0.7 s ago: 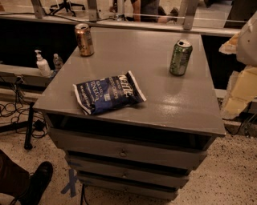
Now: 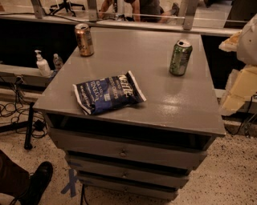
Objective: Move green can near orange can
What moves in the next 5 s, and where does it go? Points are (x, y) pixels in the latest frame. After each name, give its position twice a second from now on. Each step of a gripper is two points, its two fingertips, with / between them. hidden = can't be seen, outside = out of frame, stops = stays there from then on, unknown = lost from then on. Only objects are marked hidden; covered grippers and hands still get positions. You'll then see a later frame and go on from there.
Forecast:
green soda can: (181, 57) (181, 57) (181, 57) (181, 57) (181, 57) (181, 57) (181, 57) (177, 57) (171, 51) (163, 43) (153, 40)
robot gripper: (222, 113)/(220, 47) (214, 100)/(220, 42) (205, 87)/(219, 37) (196, 76)/(217, 35) (184, 70)/(208, 39) (176, 71)/(197, 45) (167, 70)/(185, 49) (166, 65)/(175, 52) (161, 56)/(167, 47) (153, 49)/(159, 40) (143, 45)/(149, 36)

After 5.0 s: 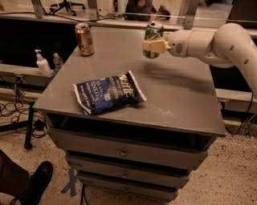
green soda can: (153, 40) (138, 35) (123, 30) (111, 28) (104, 33) (100, 37) (99, 39) (100, 41) (102, 43) stops
robot gripper: (143, 45)/(149, 36) (128, 39)/(134, 32) (113, 33)/(119, 27) (101, 31)/(107, 26) (95, 36)/(101, 30) (91, 40)/(97, 33) (90, 42)/(96, 35) (91, 45)/(98, 36) (91, 50)/(100, 36) (92, 53)/(103, 35) (107, 48)/(118, 33)

